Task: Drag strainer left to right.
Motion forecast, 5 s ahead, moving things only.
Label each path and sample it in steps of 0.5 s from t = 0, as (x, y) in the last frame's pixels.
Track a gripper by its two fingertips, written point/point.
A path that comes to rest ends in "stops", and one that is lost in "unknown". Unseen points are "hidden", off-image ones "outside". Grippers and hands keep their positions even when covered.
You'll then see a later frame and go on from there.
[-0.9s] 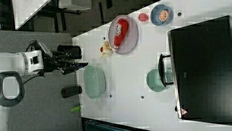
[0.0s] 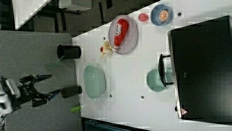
green oval strainer: (95, 82) (95, 82) (95, 82) (95, 82) (97, 82) (97, 82) (100, 81) (104, 80) (111, 78) (118, 77) (125, 76)
black robot gripper: (52, 76)/(62, 90) (67, 82)/(75, 94) (76, 80)/(81, 92) (86, 78)/(89, 91) (97, 75)/(99, 89) (98, 75)/(100, 88) (102, 75)/(103, 88) (106, 73)/(108, 87) (114, 71)/(115, 86) (122, 69)/(123, 84) (130, 67)/(131, 83)

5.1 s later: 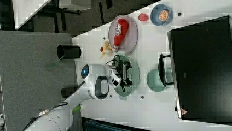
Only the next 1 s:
black robot gripper: (131, 67)/(132, 83) (112, 62)/(116, 75) (92, 57)/(99, 68)

